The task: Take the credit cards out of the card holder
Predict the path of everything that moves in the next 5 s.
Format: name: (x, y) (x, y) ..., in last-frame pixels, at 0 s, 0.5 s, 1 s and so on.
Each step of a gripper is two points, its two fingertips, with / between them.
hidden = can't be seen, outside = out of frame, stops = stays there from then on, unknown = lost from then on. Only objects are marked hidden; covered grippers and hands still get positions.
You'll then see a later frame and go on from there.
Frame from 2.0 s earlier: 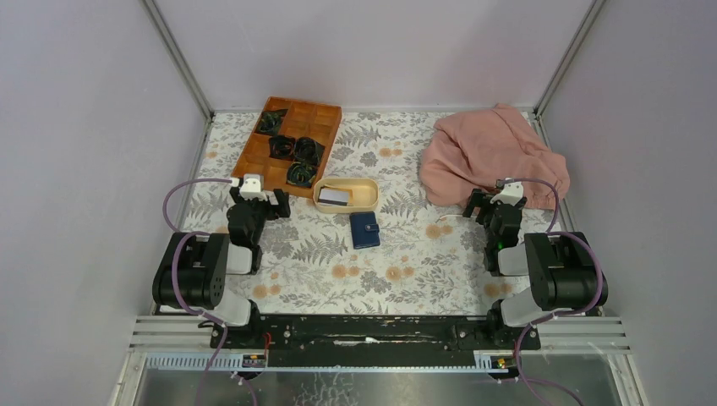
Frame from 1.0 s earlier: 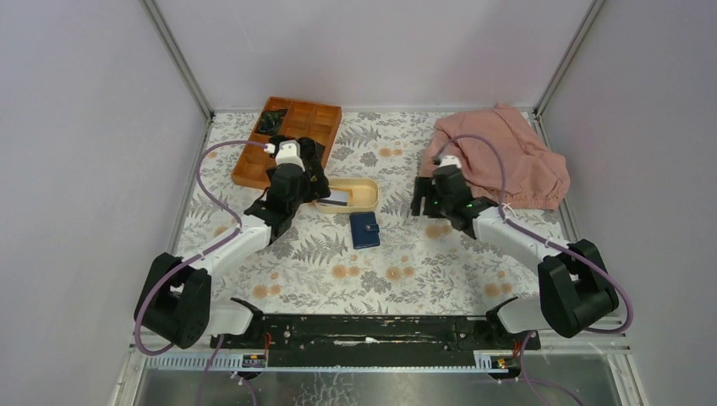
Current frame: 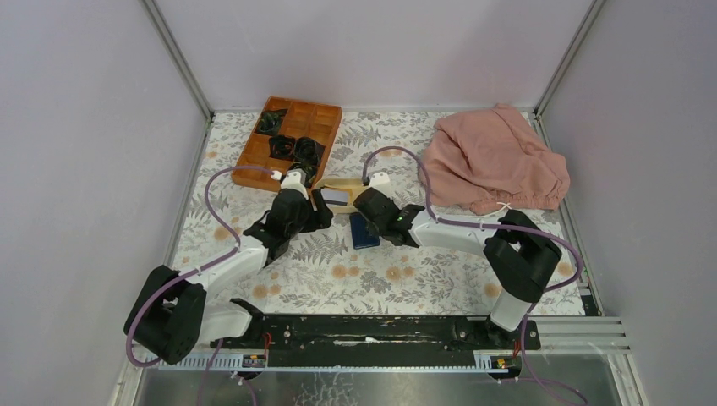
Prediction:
navy blue card holder: (364, 230) (364, 230) (364, 230) (364, 230) (364, 230) (367, 230) (367, 230) (366, 229) (367, 233) (369, 240) (374, 246)
robot's left gripper: (312, 216)/(333, 213) (324, 209)/(326, 209) (313, 207)/(328, 204) (308, 211)/(331, 207) (340, 222)/(340, 222) (359, 234)/(359, 234) (361, 233)/(361, 233) (359, 233)/(359, 233) (360, 233)/(360, 233) (346, 229)/(368, 226) (341, 227)/(364, 225)
robot's right gripper: (373, 221)/(382, 218) (371, 189)/(382, 188) (366, 191)/(377, 189) (376, 190)/(389, 189) (357, 205)/(373, 199) (364, 228)/(381, 223) (368, 227)/(379, 224) (371, 225)/(371, 225) (374, 232)/(374, 232) (373, 226)/(373, 226) (374, 225)/(374, 225)

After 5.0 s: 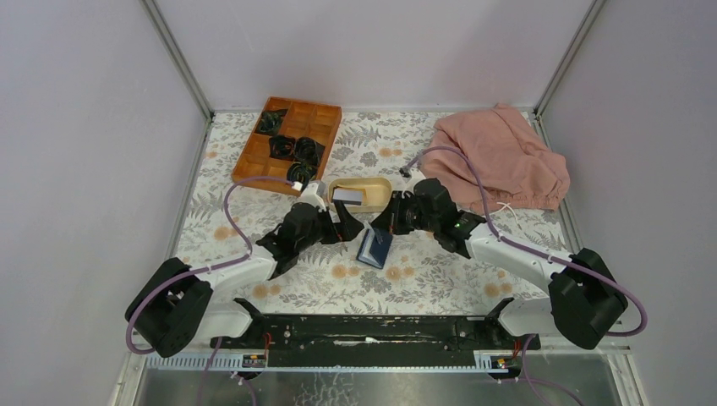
navy blue card holder: (374, 247) (371, 246) (380, 248) (385, 249) (386, 251) (385, 250) (383, 250) (382, 249) (383, 249) stops
robot's left gripper: (340, 227)/(364, 225) (327, 219)/(345, 213) (350, 218)/(350, 217) (361, 228)/(365, 227) (378, 236)/(378, 236) (385, 252)/(385, 252) (381, 239)/(407, 246) (385, 239)/(385, 239) (394, 241)/(396, 241) (385, 241)/(395, 245) (376, 248)/(384, 249)
robot's right gripper: (373, 223)/(373, 223) (379, 225)/(379, 225) (403, 239)/(403, 239) (413, 244)/(413, 244) (414, 244)/(414, 244) (402, 244)/(425, 243) (407, 230)/(432, 225) (412, 218)/(412, 218) (393, 232)/(404, 228) (396, 241)/(397, 241) (403, 249)/(403, 249)

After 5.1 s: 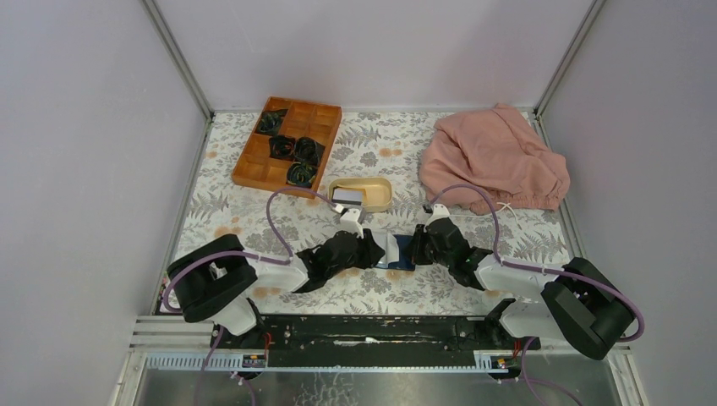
navy blue card holder: (389, 251) (395, 250) (397, 251) (396, 252) (395, 252) (395, 252) (395, 252) (396, 252) (399, 253) (406, 255) (406, 255)
robot's left gripper: (377, 250)/(385, 252) (390, 254)/(397, 255) (402, 253)/(408, 254) (391, 257)/(398, 259) (366, 248)/(374, 248) (369, 246)/(377, 246) (372, 248)/(382, 248) (378, 250)/(387, 251) (385, 254)/(394, 256) (397, 255)/(405, 257) (407, 251)/(416, 252)
robot's right gripper: (403, 250)/(404, 250) (404, 251)/(406, 250) (407, 243)/(410, 243) (405, 252)/(409, 252) (408, 252)/(411, 252) (408, 251)/(411, 251) (407, 251)/(410, 251) (408, 251)/(411, 251) (408, 251)/(411, 251) (410, 251)/(414, 251) (422, 244)/(425, 244)

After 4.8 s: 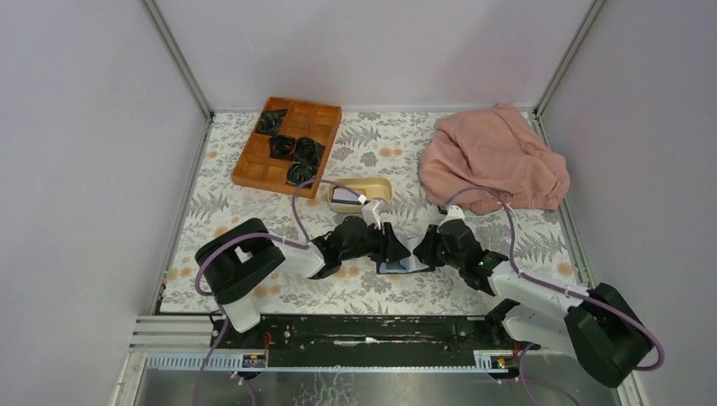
robot's left gripper: (403, 251)/(411, 253) (415, 254)/(429, 257) (413, 256)/(428, 260) (401, 250)/(417, 256) (384, 254)/(404, 258) (385, 254)/(405, 258) (390, 252)/(406, 255) (389, 254)/(405, 256) (389, 255)/(405, 257) (393, 254)/(409, 256) (397, 254)/(412, 256)
robot's right gripper: (414, 250)/(418, 250) (427, 236)/(431, 236) (419, 237)/(423, 237) (411, 247)/(415, 247) (410, 253)/(415, 254) stops

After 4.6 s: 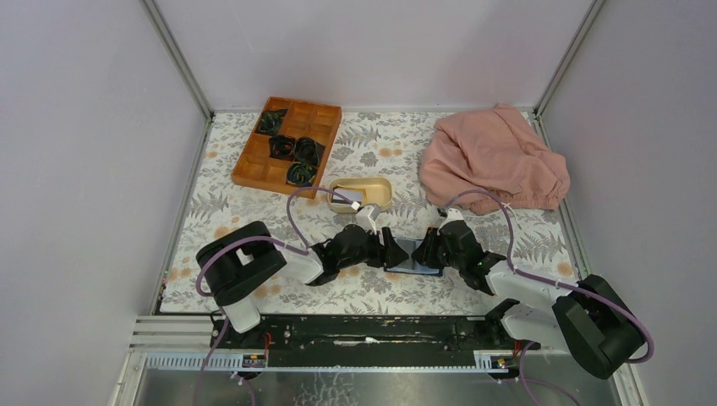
navy blue card holder: (413, 256) (418, 256) (422, 256) (426, 255) (429, 255) (427, 255) (427, 255) (425, 254) (421, 253) stops
robot's left gripper: (394, 254)/(409, 256) (398, 254)/(413, 256) (401, 254)/(416, 256) (406, 252)/(420, 254) (408, 250)/(422, 251) (412, 251)/(426, 252) (409, 251)/(423, 252) (406, 254)/(420, 255) (405, 255)/(419, 256) (398, 250)/(415, 251) (396, 249)/(413, 251)
robot's right gripper: (413, 254)/(417, 254) (413, 254)/(418, 254) (409, 254)/(426, 254) (413, 252)/(432, 253) (414, 248)/(434, 250) (418, 253)/(427, 254) (427, 245)/(447, 247) (437, 251)/(452, 253) (442, 253)/(442, 253) stops

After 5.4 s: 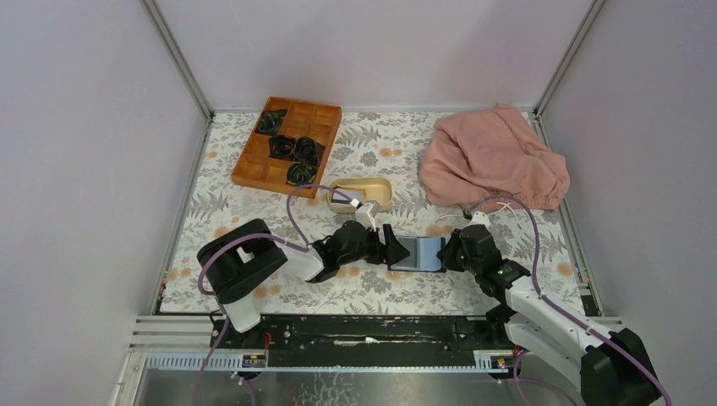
robot's left gripper: (391, 251)/(409, 252) (393, 249)/(411, 251) (392, 252)/(410, 254) (393, 253)/(411, 254) (394, 251)/(412, 253) (394, 251)/(412, 253) (396, 252)/(413, 254) (404, 253)/(421, 255) (407, 253)/(423, 256) (390, 250)/(403, 252) (408, 255)/(420, 258)

